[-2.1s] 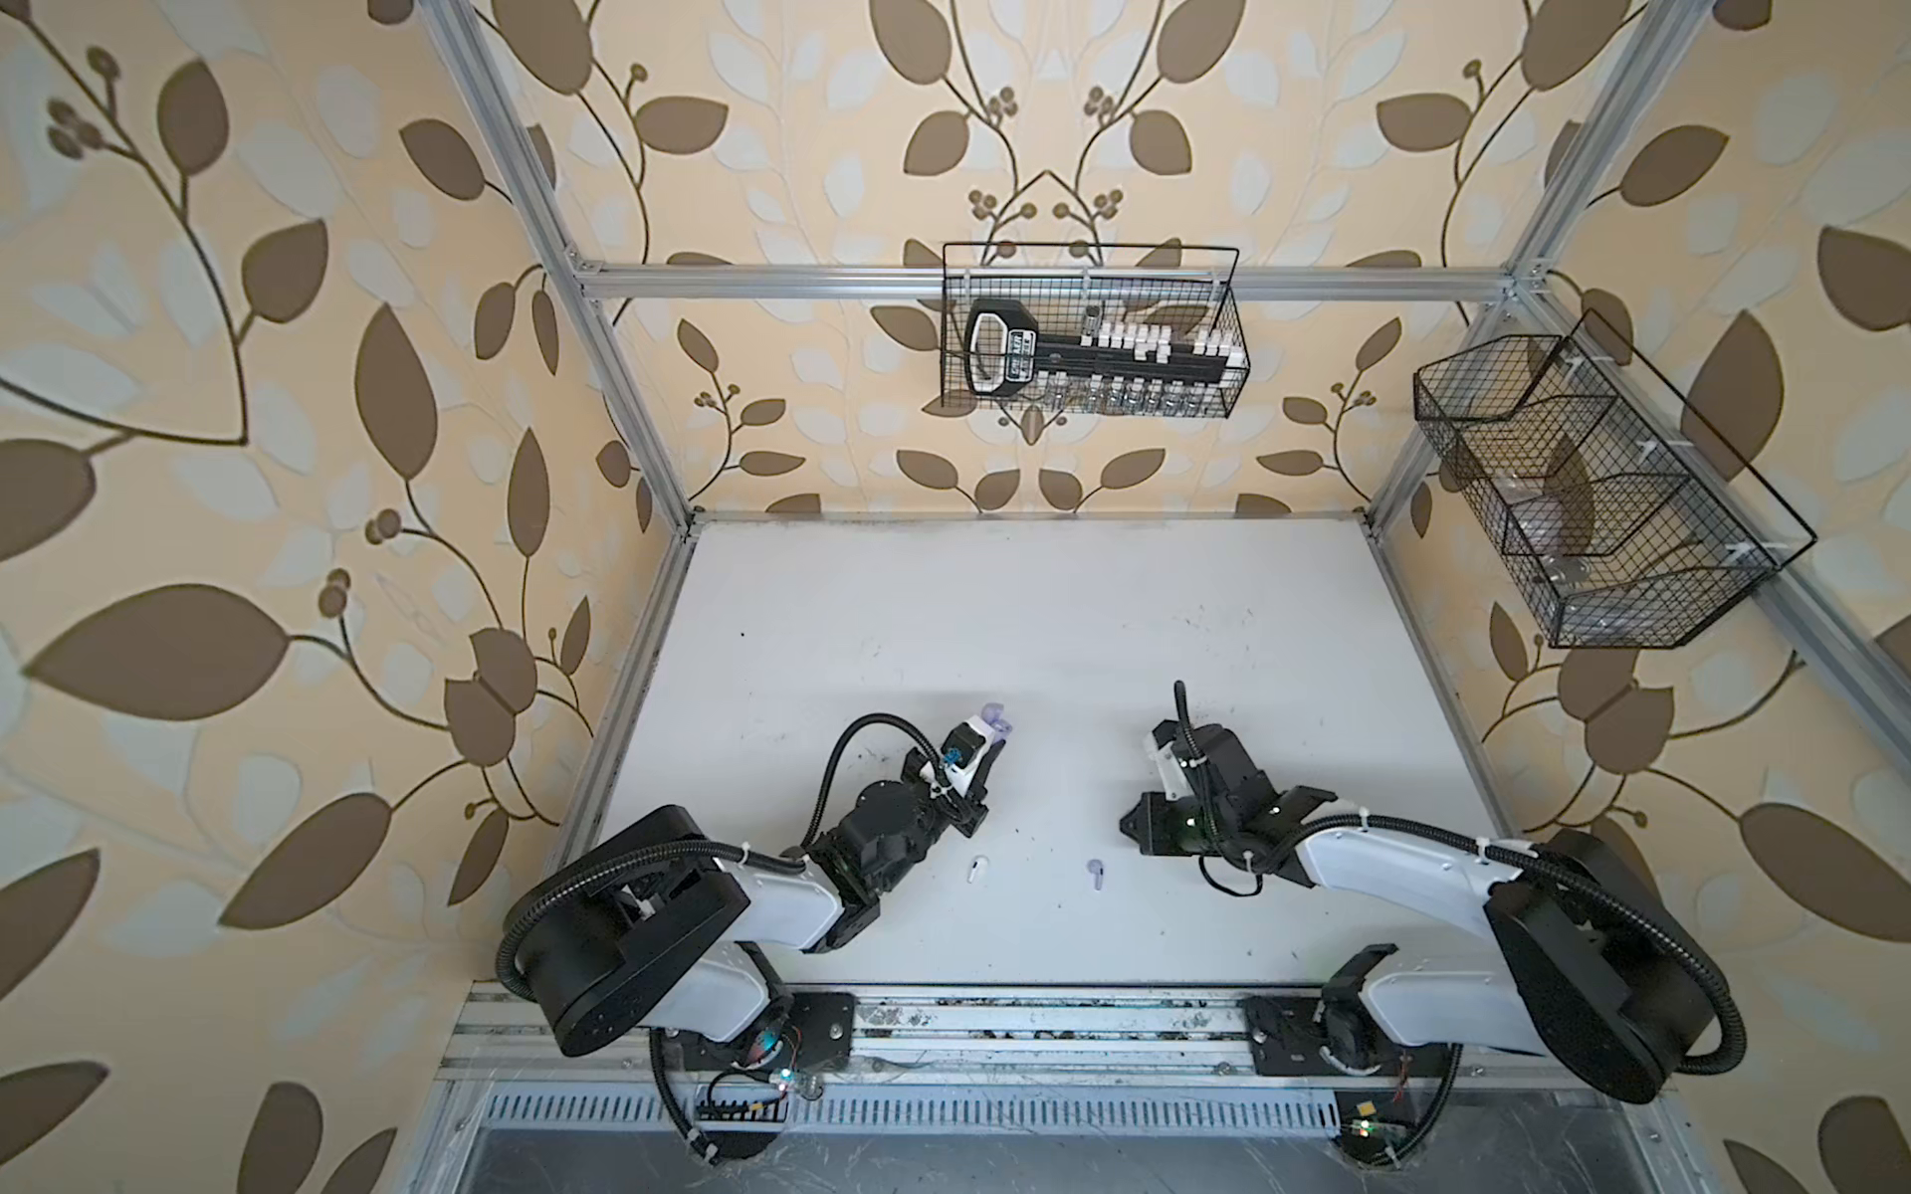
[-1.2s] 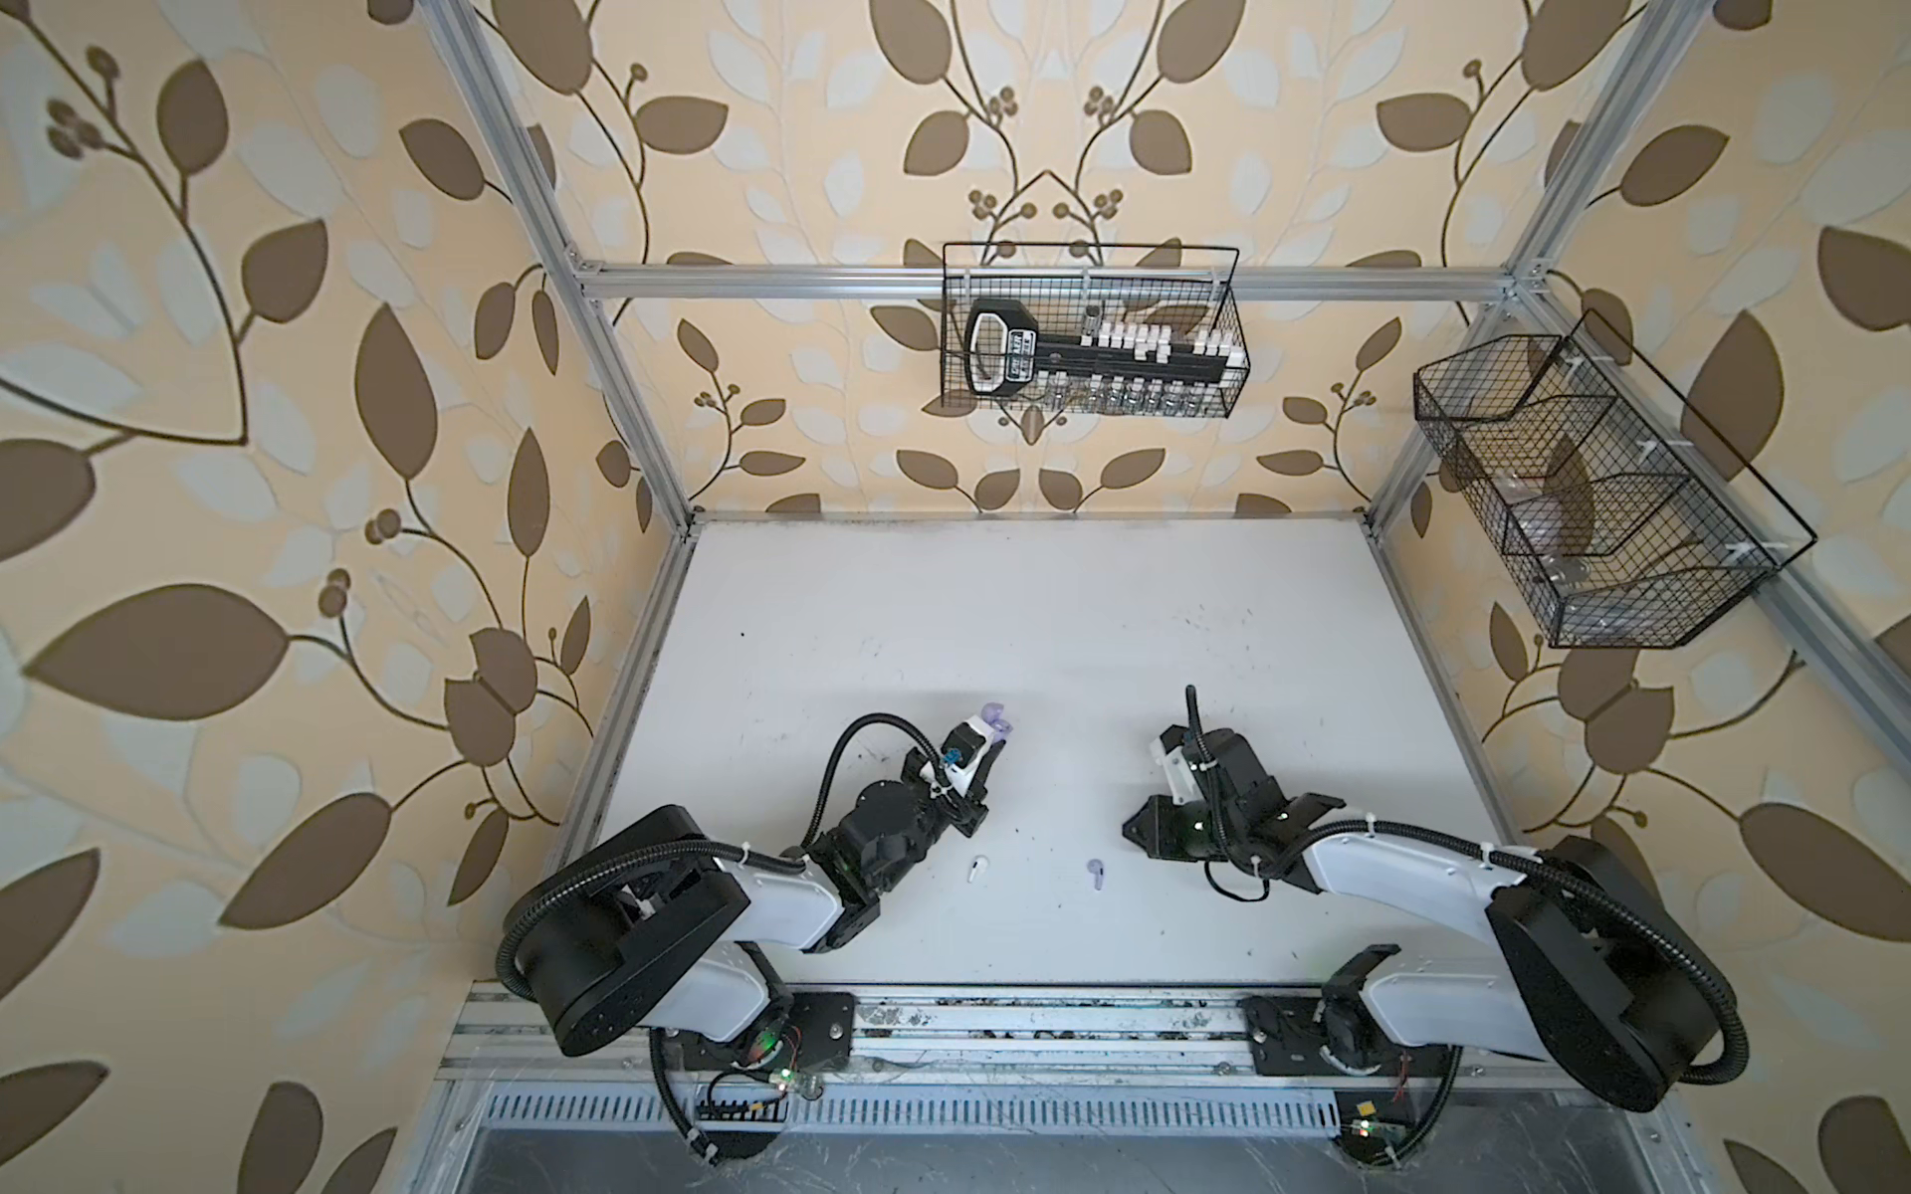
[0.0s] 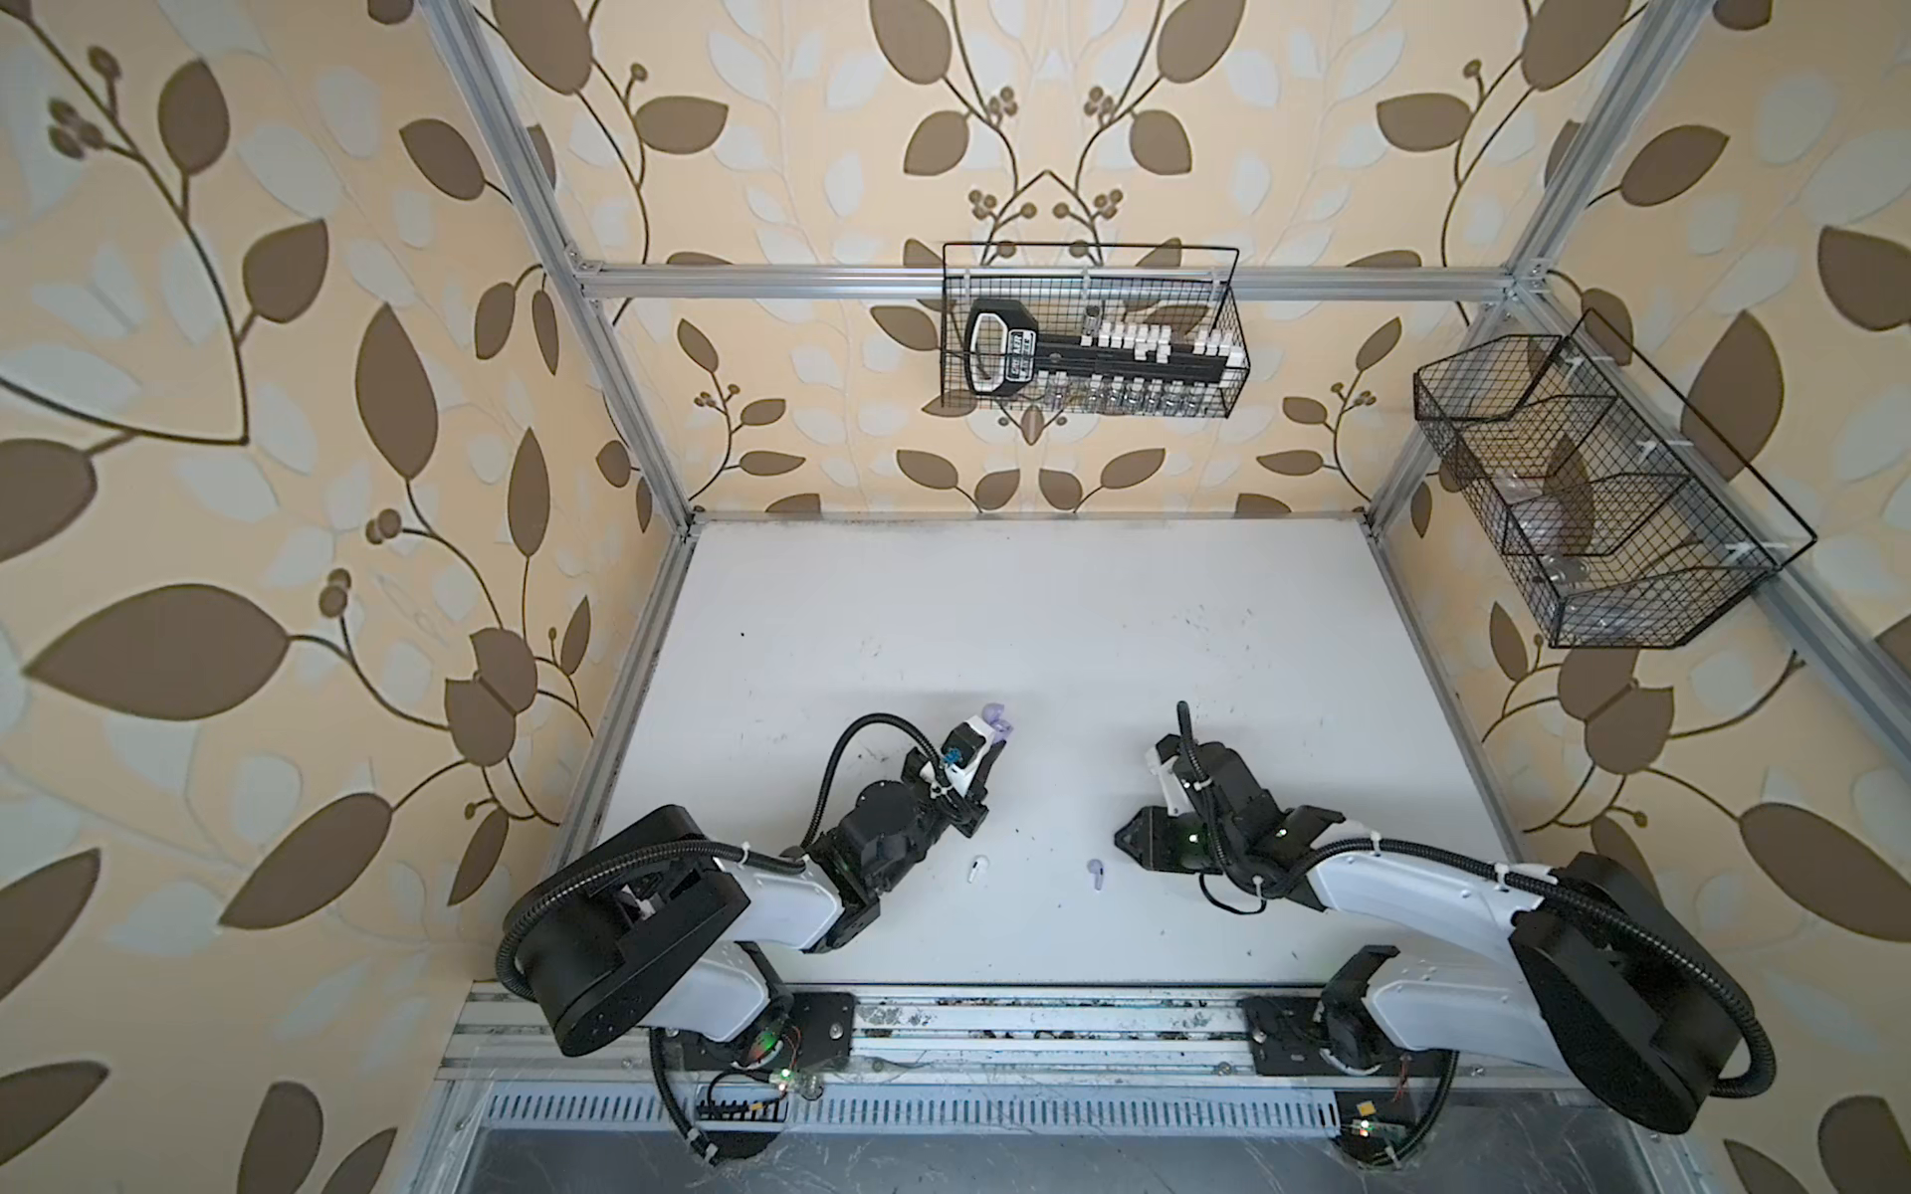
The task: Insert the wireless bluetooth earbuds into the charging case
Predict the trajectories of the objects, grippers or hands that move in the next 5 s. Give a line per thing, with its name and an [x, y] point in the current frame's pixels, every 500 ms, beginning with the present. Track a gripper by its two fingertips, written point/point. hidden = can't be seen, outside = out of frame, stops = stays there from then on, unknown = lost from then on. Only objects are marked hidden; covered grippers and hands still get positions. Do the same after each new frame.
right gripper: [1117, 845]/[1123, 827] [1113, 830]/[1117, 810] [1109, 822]/[1112, 802] [1103, 827]/[1108, 808] [1095, 832]/[1100, 813] [1084, 830]/[1089, 809] [1077, 827]/[1085, 806] [1078, 824]/[1084, 806] [1072, 818]/[1078, 806] [1072, 815]/[1078, 806] [1096, 793]/[1102, 784]

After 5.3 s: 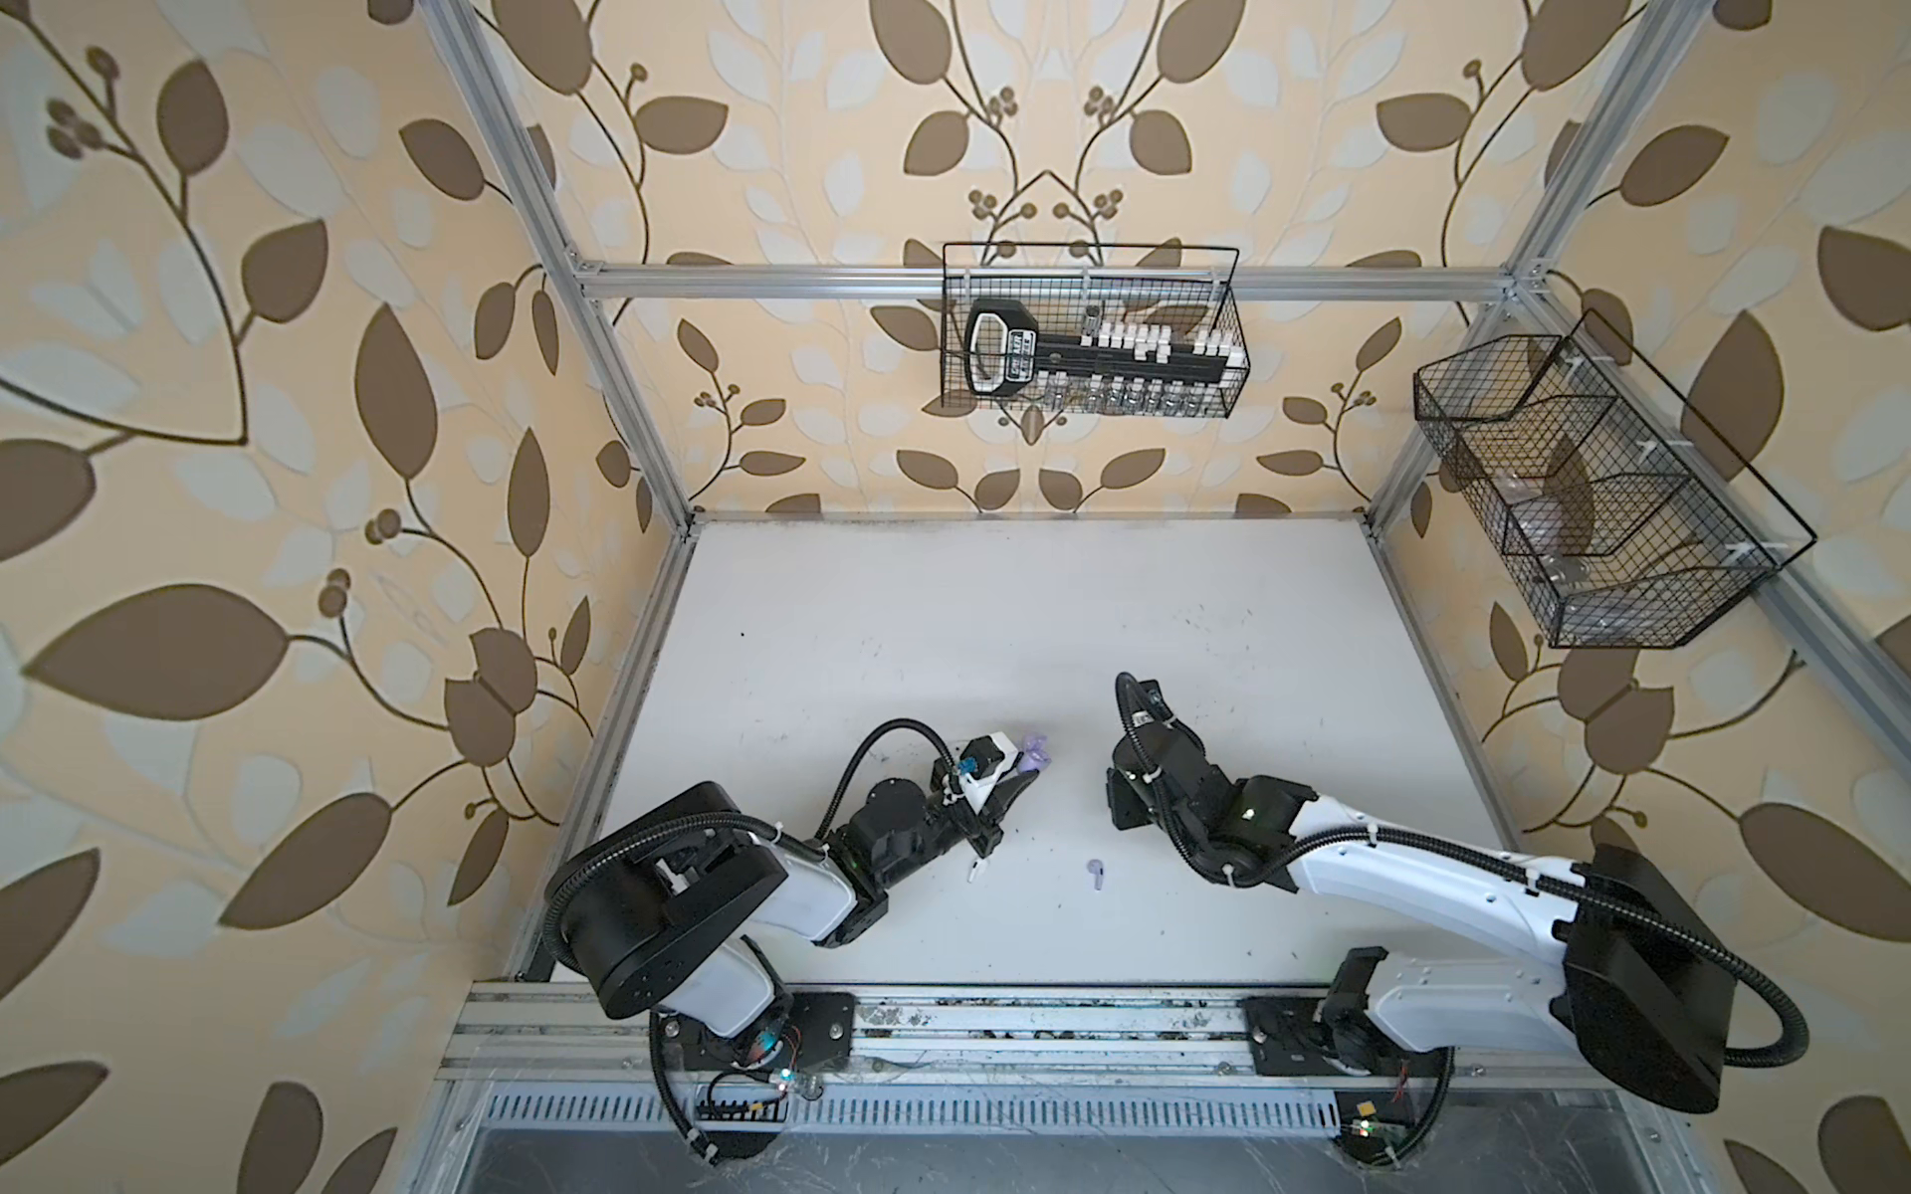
right gripper: [1111, 779]/[1117, 770] [1093, 752]/[1099, 743] [1069, 737]/[1075, 728] [1049, 737]/[1055, 728] stops

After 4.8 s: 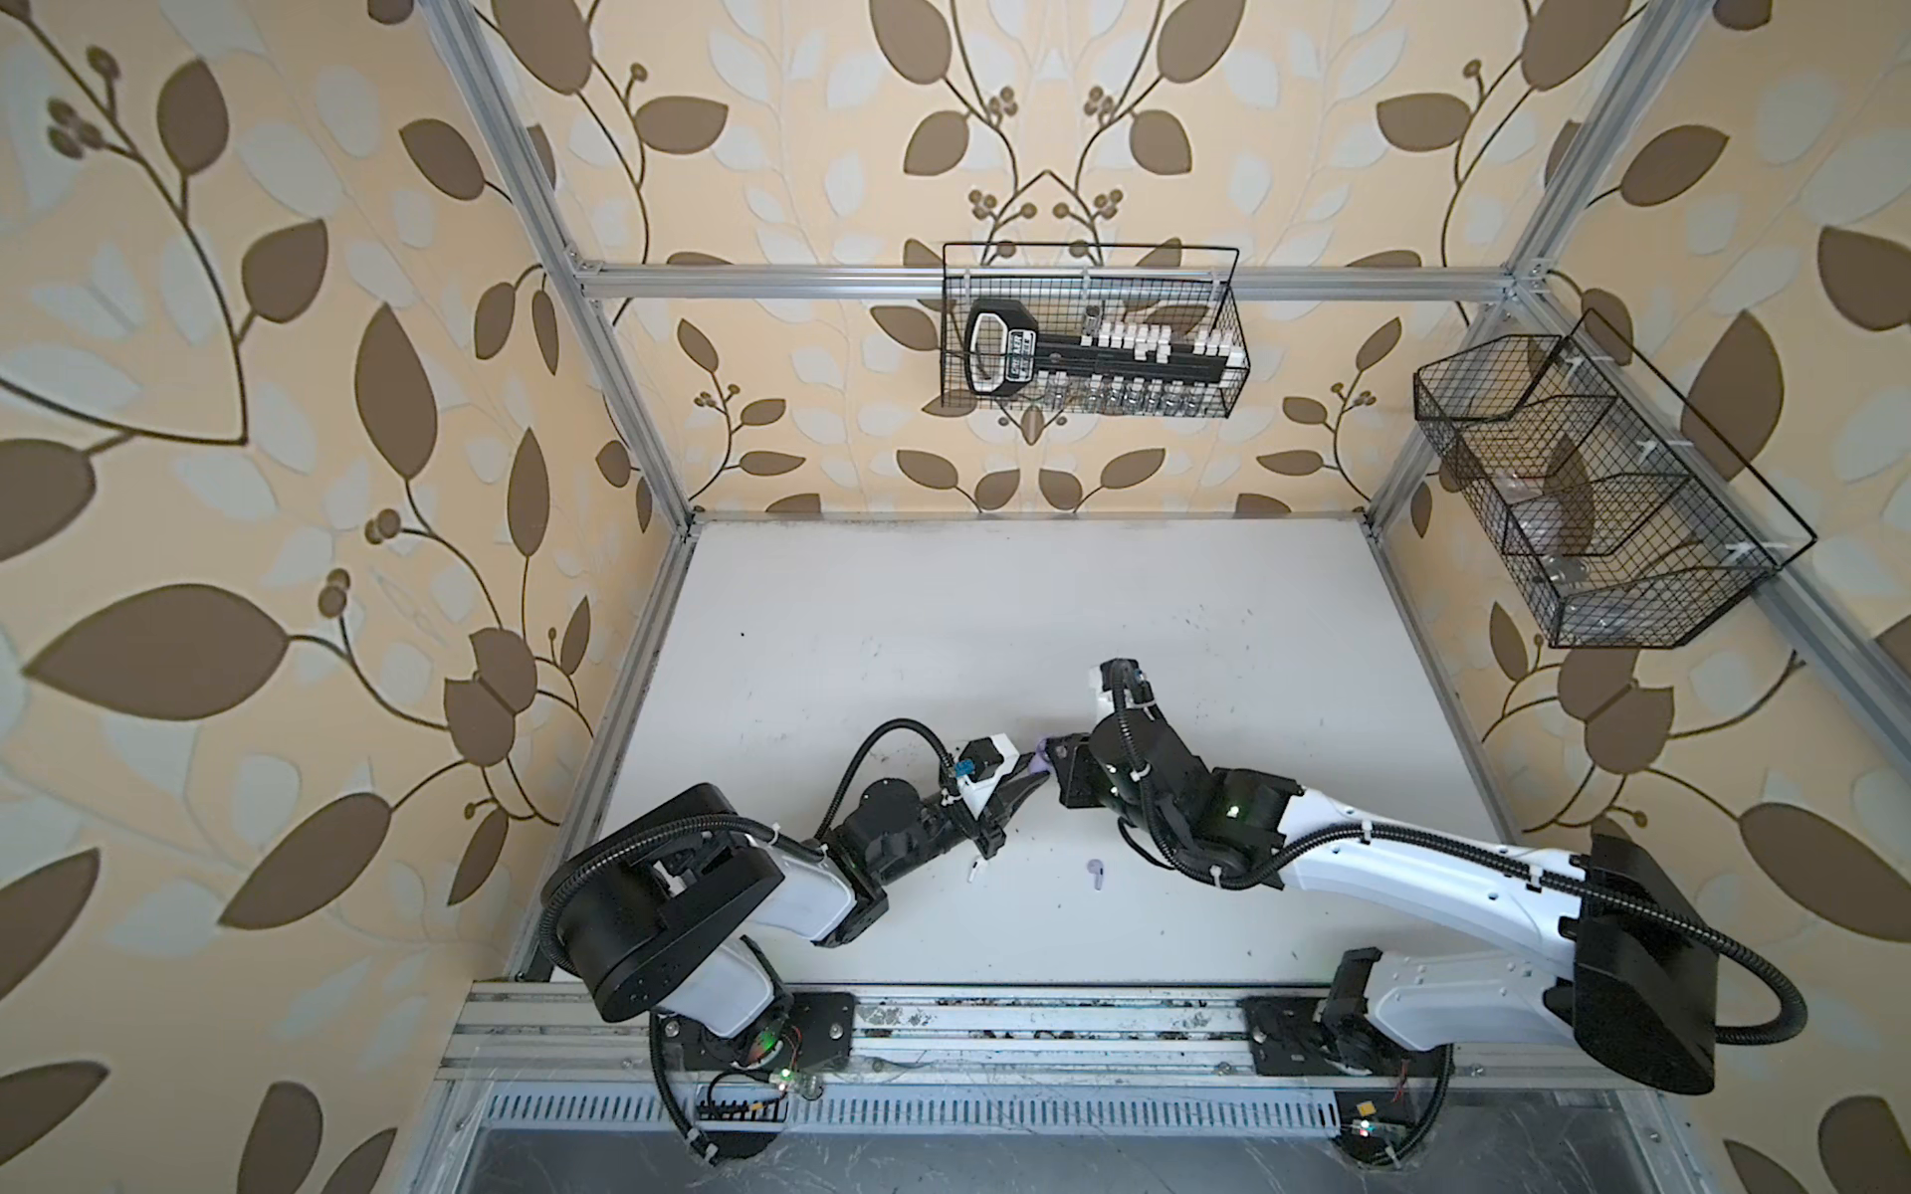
purple charging case: [1039, 761] [1042, 761] [1042, 761] [1040, 761] [1039, 761] [1041, 761] [1035, 754] [1021, 745] [1006, 737] [992, 730] [981, 725]
purple earbud: [1045, 746] [1051, 746] [1048, 746] [1048, 748] [1048, 749] [1059, 796] [1053, 847] hidden hidden hidden hidden
left gripper: [1024, 755]/[1048, 773] [1027, 755]/[1051, 776] [1027, 755]/[1051, 776] [1025, 755]/[1049, 776] [1024, 755]/[1048, 776] [1026, 757]/[1050, 778] [1020, 753]/[1044, 772] [1006, 747]/[1029, 764] [991, 743]/[1013, 759] [977, 739]/[998, 754] [966, 734]/[988, 749]
right gripper: [1045, 746]/[1051, 737] [1057, 746]/[1060, 737] [1054, 746]/[1057, 737] [1054, 748]/[1057, 739] [1052, 753]/[1055, 742] [1064, 752]/[1067, 738] [1076, 790]/[1082, 772] [1064, 828]/[1074, 807] [1040, 844]/[1053, 825] [1021, 858]/[1036, 840] [1018, 864]/[1035, 846]

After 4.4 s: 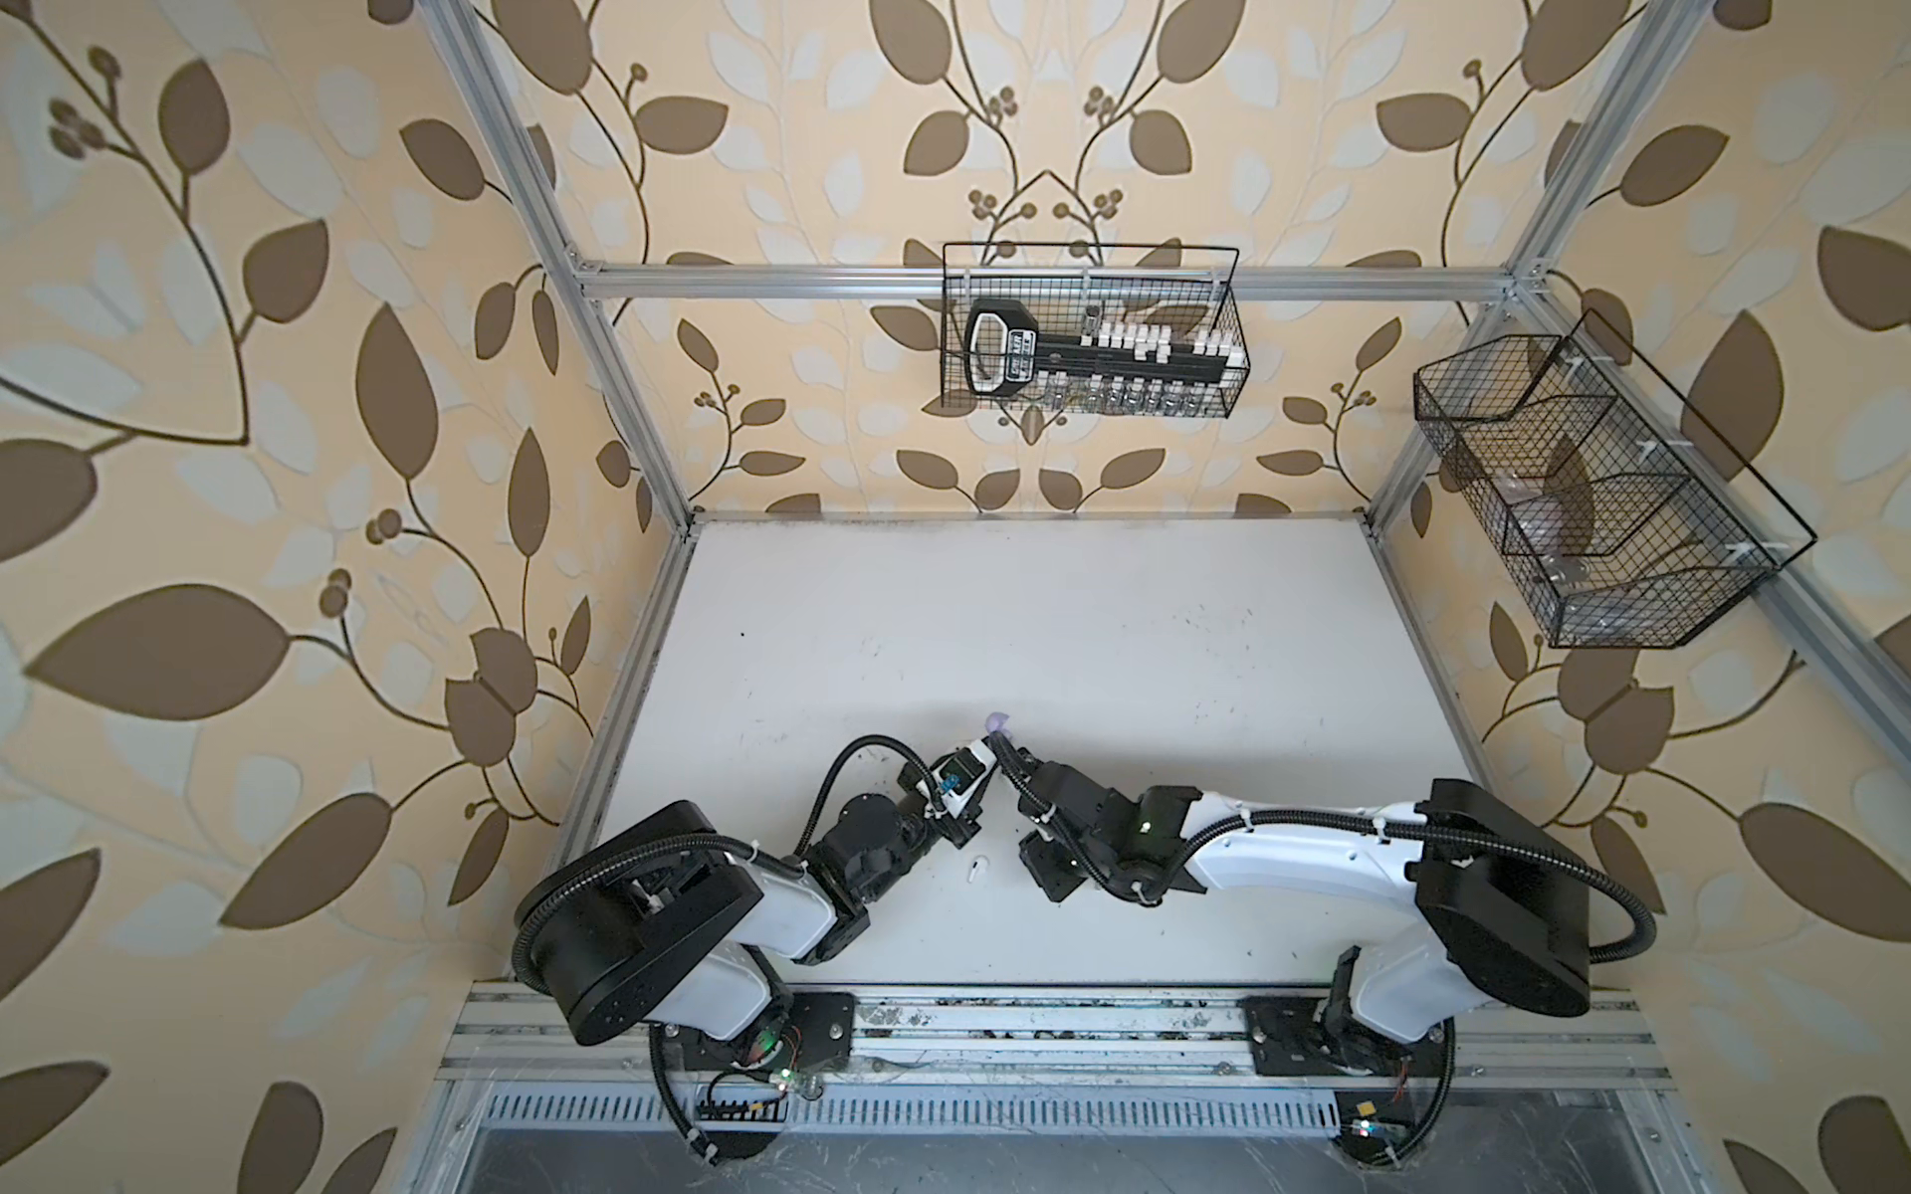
purple charging case: [994, 731] [983, 726] [972, 721] [967, 719] [967, 719] [969, 719] [972, 721] [995, 734] [1021, 755] [1034, 764] [1036, 766]
left gripper: [979, 740]/[1000, 755] [968, 735]/[990, 750] [957, 730]/[980, 745] [952, 728]/[976, 743] [952, 728]/[976, 743] [954, 728]/[978, 743] [958, 728]/[981, 743] [980, 738]/[1004, 755] [1006, 754]/[1028, 774] [1019, 763]/[1040, 782] [1021, 764]/[1042, 782]
right gripper: [1021, 857]/[1036, 839] [1019, 863]/[1035, 845] [1016, 869]/[1034, 851] [1017, 870]/[1032, 855] [1018, 869]/[1028, 858] [1018, 867]/[1027, 858] [1018, 864]/[1027, 855] [1046, 829]/[1053, 820] [1071, 781]/[1077, 773] [1065, 750]/[1070, 741] [1052, 747]/[1055, 738]

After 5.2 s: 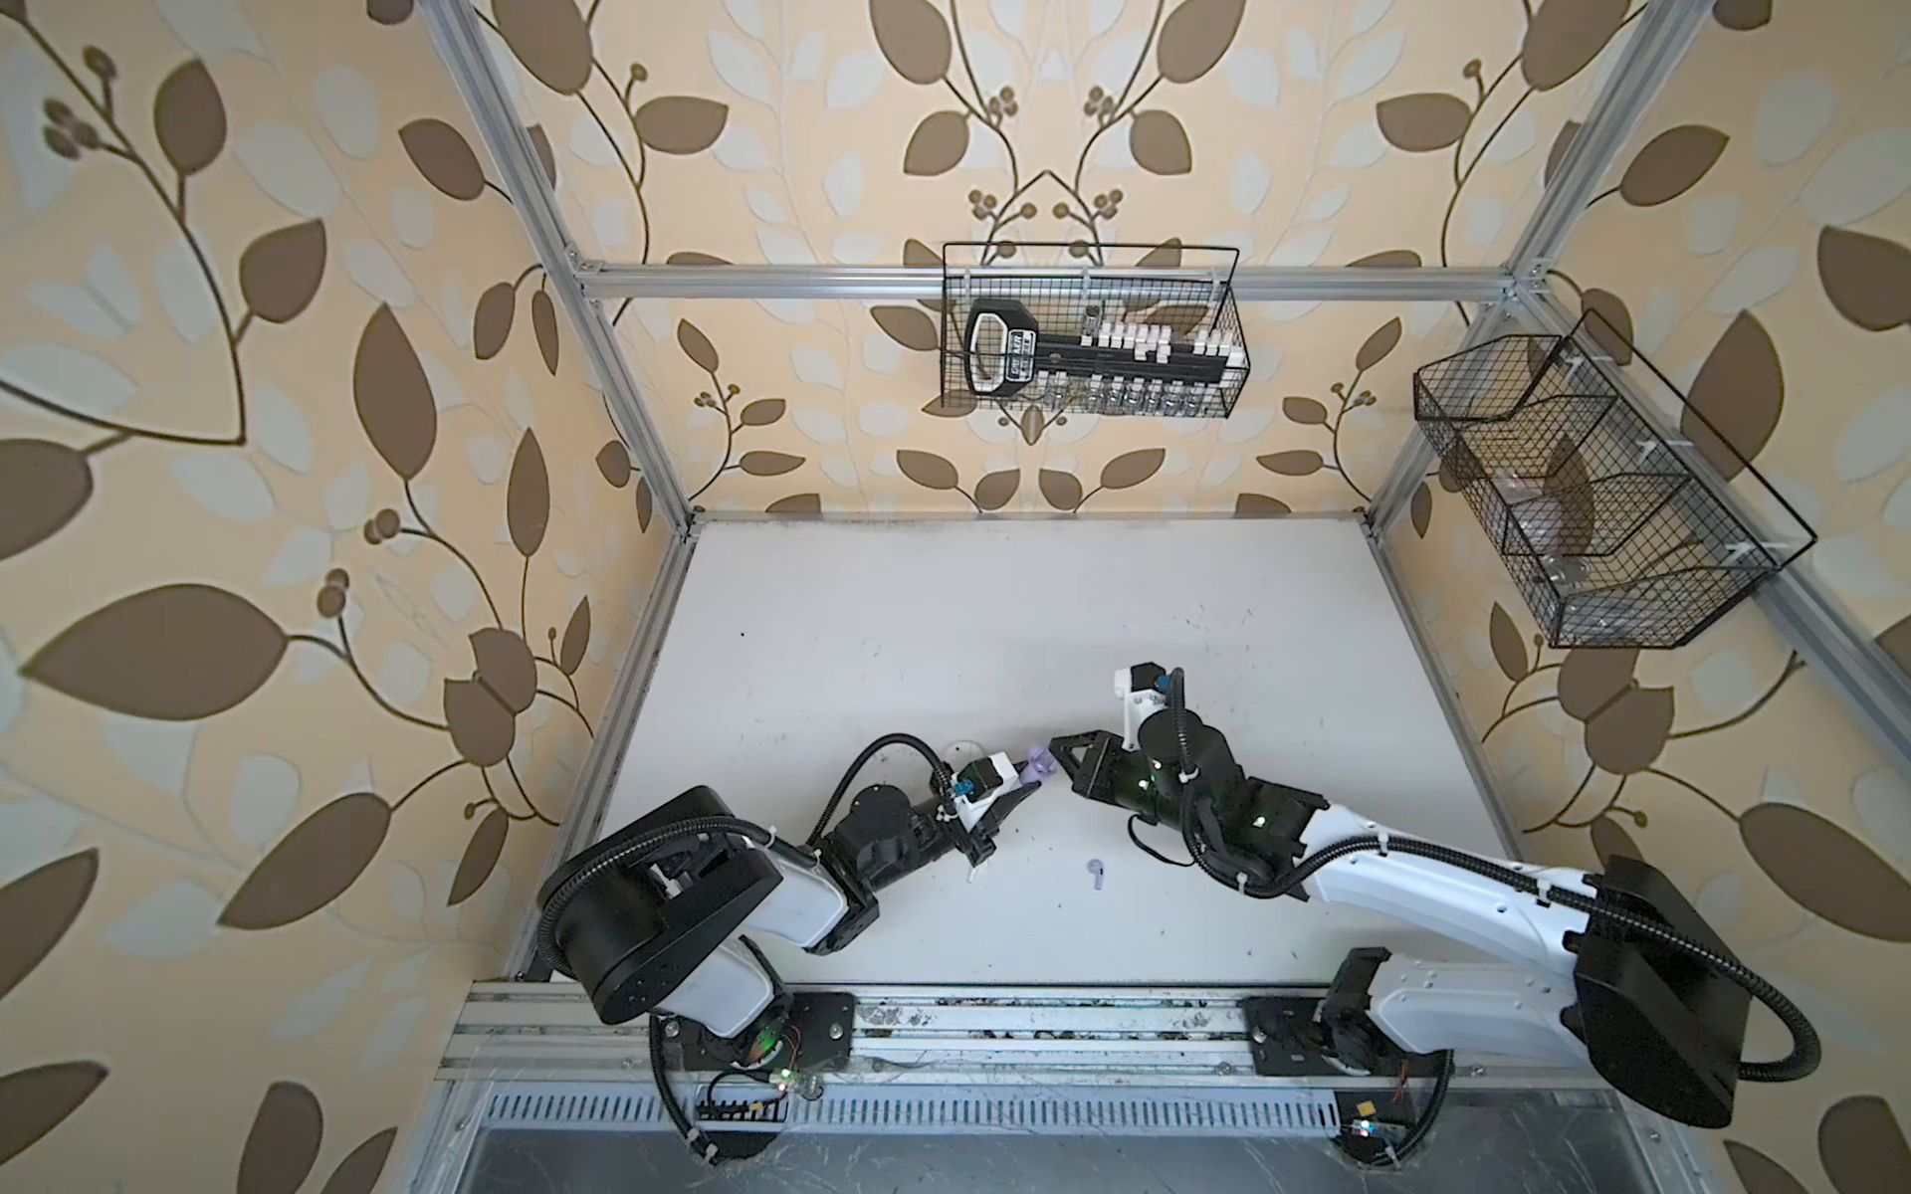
purple charging case: [1036, 767] [1036, 767] [1034, 767] [1030, 767] [1030, 769] [1038, 770] [1073, 765] [1113, 770] [1098, 766] [1051, 759] [1032, 751]
purple earbud: [1045, 749] [1045, 749] [1041, 751] [1036, 756] [1034, 762] [1041, 766] [1076, 766] [1116, 773] [1101, 769] [1055, 765] [1035, 756]
left gripper: [1021, 764]/[1042, 782] [1021, 764]/[1042, 782] [1019, 764]/[1040, 782] [1015, 764]/[1036, 785] [1015, 766]/[1036, 787] [1025, 767]/[1046, 786] [1061, 760]/[1081, 781] [1101, 766]/[1118, 790] [1086, 761]/[1104, 784] [1037, 759]/[1057, 780] [1017, 751]/[1038, 774]
right gripper: [1048, 749]/[1051, 740] [1051, 749]/[1054, 740] [1045, 751]/[1048, 742] [1039, 756]/[1042, 747] [1037, 762]/[1040, 753] [1044, 766]/[1047, 757] [1083, 766]/[1086, 756] [1142, 781]/[1146, 766] [1143, 820]/[1150, 804] [1109, 858]/[1120, 840] [1089, 863]/[1101, 845]

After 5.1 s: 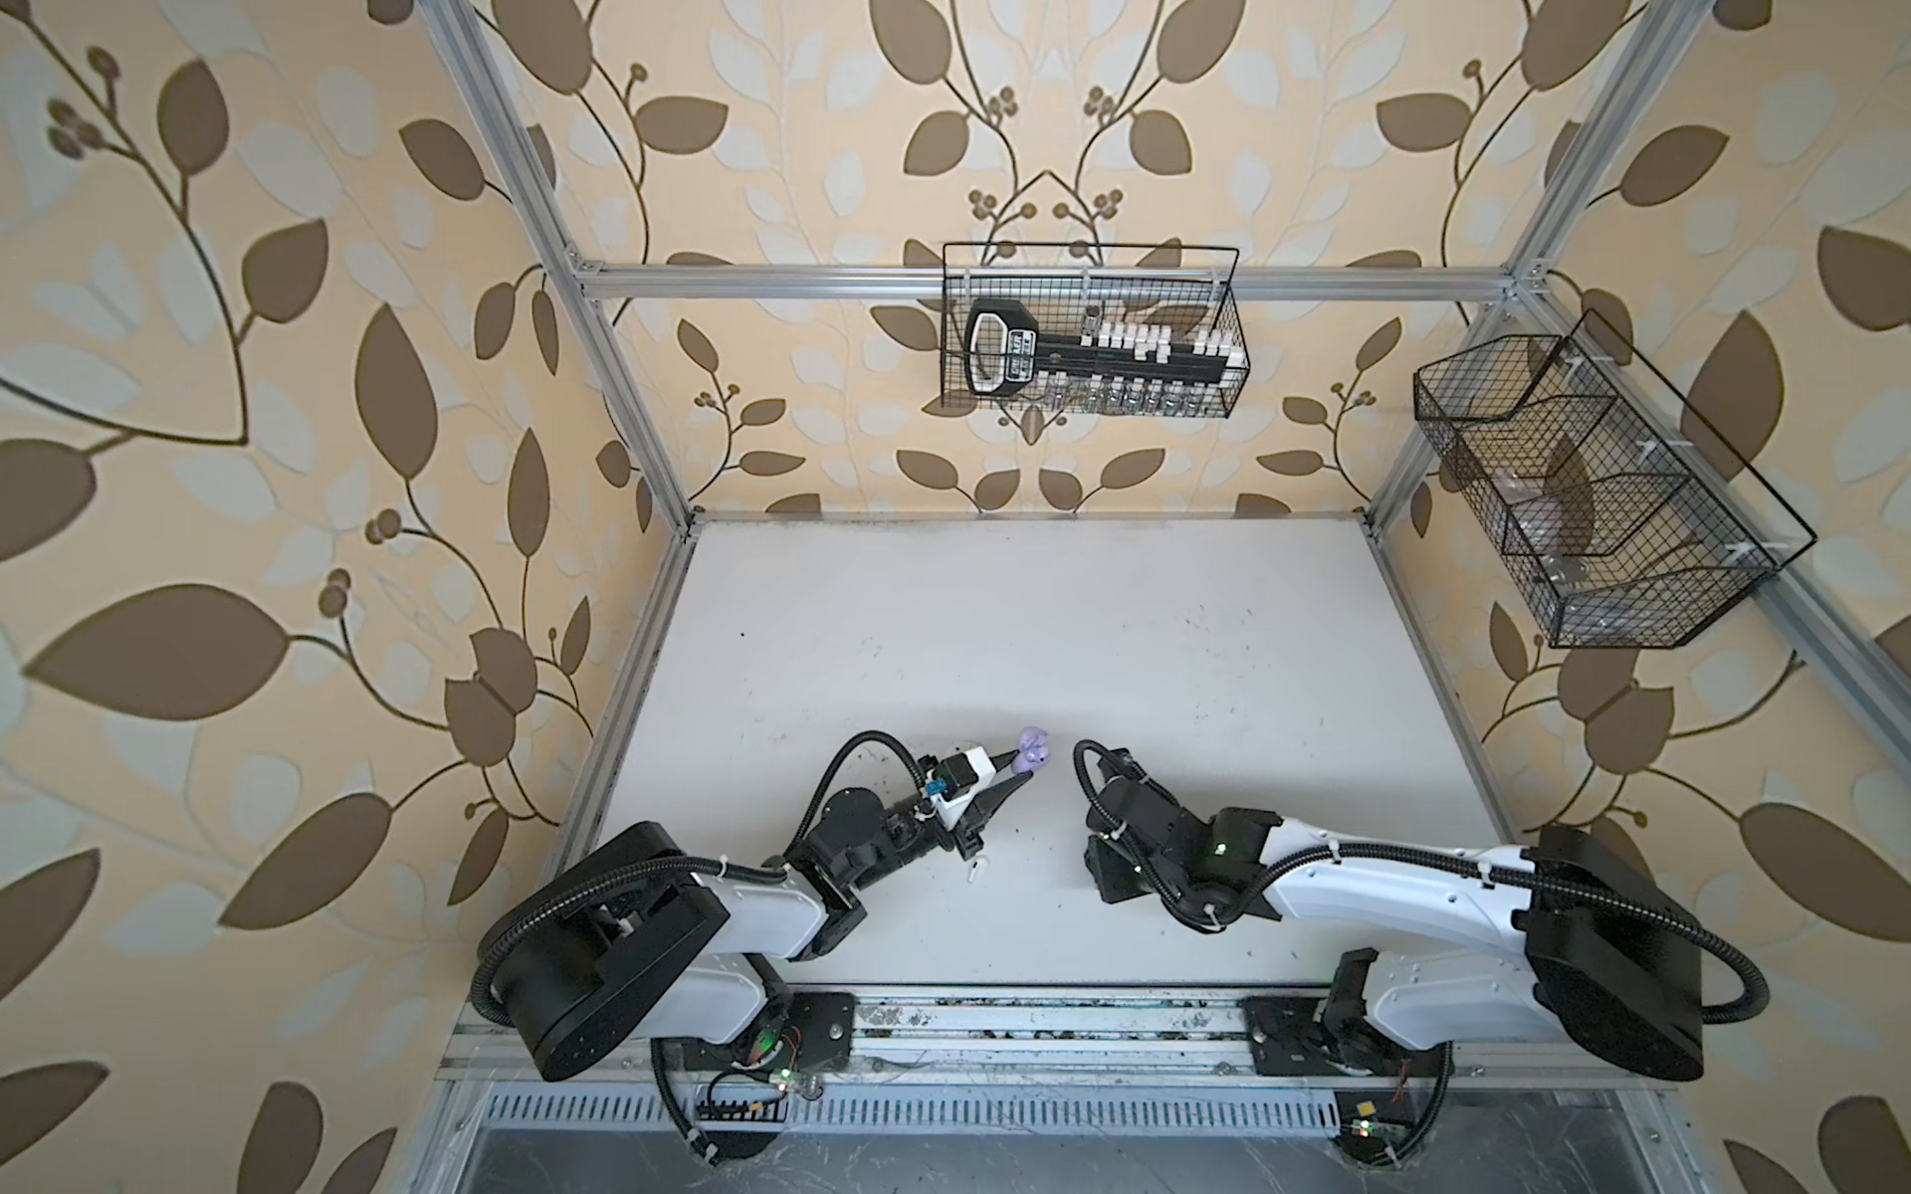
right gripper: [1087, 863]/[1099, 845] [1082, 863]/[1094, 845] [1079, 860]/[1093, 843] [1080, 864]/[1093, 846] [1079, 866]/[1091, 852] [1078, 866]/[1089, 855] [1078, 866]/[1087, 857] [1085, 829]/[1093, 820] [1092, 789]/[1099, 780] [1083, 757]/[1089, 748] [1060, 746]/[1066, 737]

